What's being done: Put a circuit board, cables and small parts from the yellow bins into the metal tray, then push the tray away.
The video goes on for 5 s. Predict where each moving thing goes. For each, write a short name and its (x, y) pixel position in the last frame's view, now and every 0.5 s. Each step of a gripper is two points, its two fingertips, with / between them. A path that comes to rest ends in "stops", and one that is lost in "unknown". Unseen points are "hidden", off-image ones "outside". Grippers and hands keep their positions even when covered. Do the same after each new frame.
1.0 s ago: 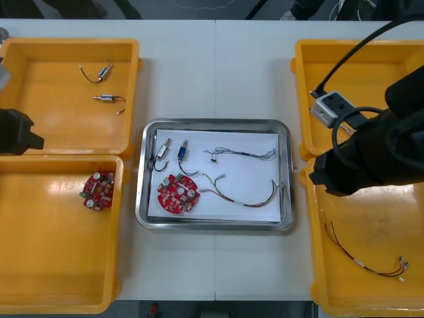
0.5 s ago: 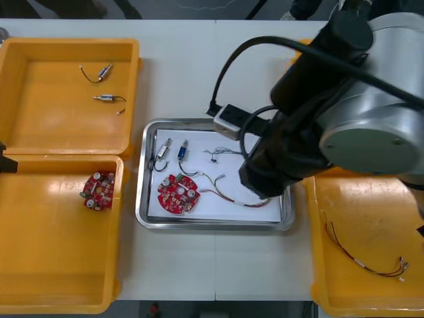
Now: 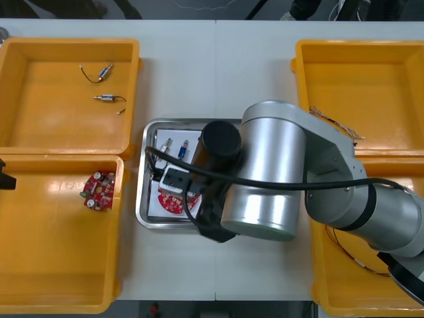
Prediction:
metal tray: (215, 174) (215, 174) (215, 174) (215, 174) (215, 174) (215, 174) (216, 172) (217, 166) (211, 150) (212, 134) (213, 117)
robot's right gripper: (209, 222)/(218, 198) (202, 244)/(208, 220) (208, 242)/(212, 219) (208, 246)/(211, 223) (211, 240)/(215, 217) (212, 238)/(216, 216) (214, 230)/(215, 223) (211, 219)/(212, 212) (210, 202)/(211, 196) (215, 181)/(215, 176) (215, 160)/(215, 155)

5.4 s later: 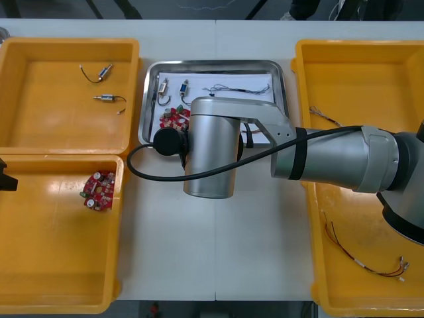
metal tray: (214, 103) (215, 93) (216, 82) (217, 71) stops
robot's right gripper: (214, 148)/(214, 143) (215, 135)/(215, 130) (216, 124)/(216, 120) (217, 113)/(217, 109) (217, 117)/(219, 97) (218, 123)/(222, 101) (247, 139)/(257, 118) (284, 147)/(302, 132) (346, 162)/(369, 156) (382, 178)/(406, 176) (393, 180)/(419, 179)

